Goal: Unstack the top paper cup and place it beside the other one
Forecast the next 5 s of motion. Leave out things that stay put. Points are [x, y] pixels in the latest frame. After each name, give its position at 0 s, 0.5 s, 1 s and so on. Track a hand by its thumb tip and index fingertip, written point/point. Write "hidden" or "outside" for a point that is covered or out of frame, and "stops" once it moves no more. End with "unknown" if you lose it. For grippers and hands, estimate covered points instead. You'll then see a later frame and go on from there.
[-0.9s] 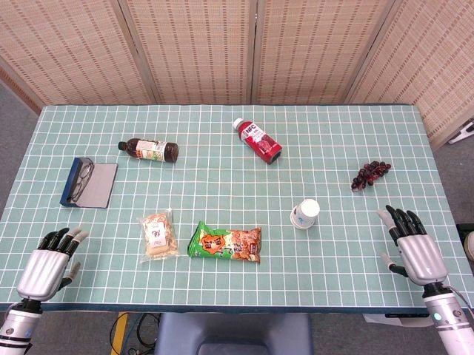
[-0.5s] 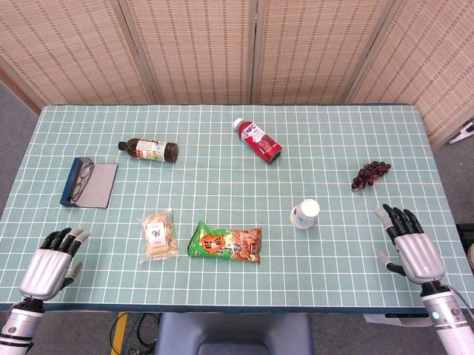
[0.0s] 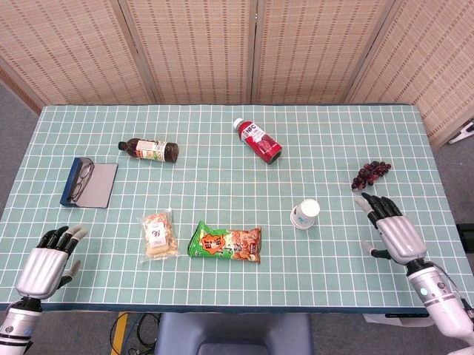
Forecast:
white paper cup: [305, 213] [305, 213] [305, 213] [305, 213] [305, 213] [307, 212] [317, 202] [344, 203] [349, 210] [342, 212] [337, 212]
right robot hand: [362, 242]/[355, 198] [330, 227]/[320, 183] [317, 223]/[308, 184] [313, 223]/[302, 190] [310, 220]/[301, 198] [310, 218]/[303, 197] [324, 211]/[316, 186] [350, 212]/[343, 187] [354, 217]/[349, 195] [345, 218]/[341, 196] [342, 217]/[337, 182]

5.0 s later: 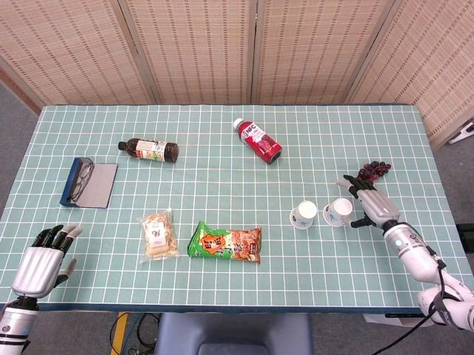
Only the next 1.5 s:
right robot hand: [342, 217]/[337, 182] [364, 233]/[361, 190] [382, 245]/[381, 200] [390, 251]/[392, 207]

